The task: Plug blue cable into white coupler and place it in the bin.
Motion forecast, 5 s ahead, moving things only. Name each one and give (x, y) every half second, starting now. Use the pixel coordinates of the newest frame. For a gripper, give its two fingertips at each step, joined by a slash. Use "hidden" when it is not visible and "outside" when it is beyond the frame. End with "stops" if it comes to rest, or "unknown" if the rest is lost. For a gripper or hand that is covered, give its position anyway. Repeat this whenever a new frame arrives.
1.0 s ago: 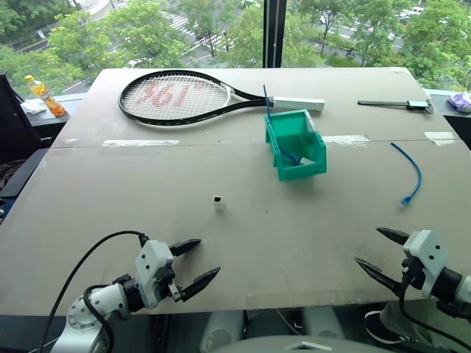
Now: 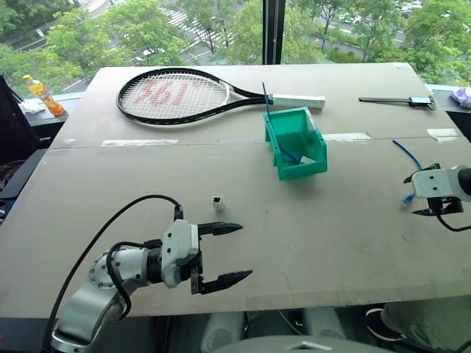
blue network cable: (416, 174) (385, 178) (347, 183) (339, 184) (339, 184) (339, 184) (354, 169) (369, 154) (376, 148) (374, 148) (375, 144)
left gripper: (243, 227)/(253, 271) (240, 221)/(253, 262) (238, 216)/(252, 255) (245, 210)/(260, 243) (273, 200)/(284, 231) (304, 179)/(313, 210) (313, 175)/(319, 196) (322, 172)/(325, 182) (325, 170)/(327, 176) (317, 167)/(319, 177) (283, 152)/(294, 183)
right gripper: (403, 182)/(411, 213) (367, 190)/(372, 210) (322, 198)/(323, 208) (302, 188)/(311, 221) (370, 200)/(358, 236) (392, 209)/(370, 242) (371, 196)/(350, 217) (350, 183)/(329, 192) (333, 171)/(320, 174) (328, 165)/(325, 167) (328, 164)/(325, 166)

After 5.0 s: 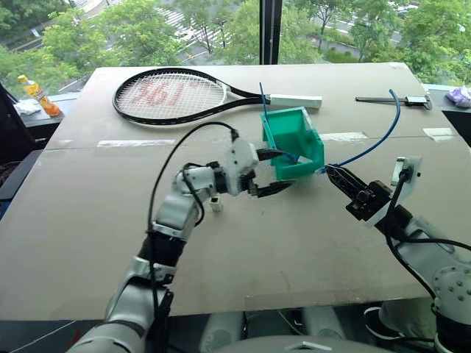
blue network cable: (375, 144) (359, 143) (347, 142) (334, 138) (322, 134) (277, 140) (255, 154) (252, 161) (249, 163) (230, 116) (268, 74)
small white coupler: (219, 203) (219, 203) (227, 203) (241, 203) (255, 204) (272, 208) (273, 208) (274, 208) (273, 208) (266, 165) (295, 129)
left gripper: (283, 152)/(294, 183) (214, 183)/(229, 203) (216, 191)/(228, 208) (239, 196)/(247, 210) (262, 201)/(266, 211) (277, 207)/(280, 216) (277, 207)/(280, 216) (277, 207)/(280, 216) (277, 207)/(280, 215) (272, 165)/(277, 171) (302, 129)/(305, 135)
right gripper: (328, 164)/(325, 166) (317, 166)/(314, 169) (309, 171)/(306, 174) (302, 176)/(299, 180) (295, 181)/(292, 186) (282, 188)/(280, 194) (272, 197)/(270, 204) (272, 198)/(271, 204) (272, 196)/(270, 206) (315, 148)/(296, 185) (372, 182)/(339, 206)

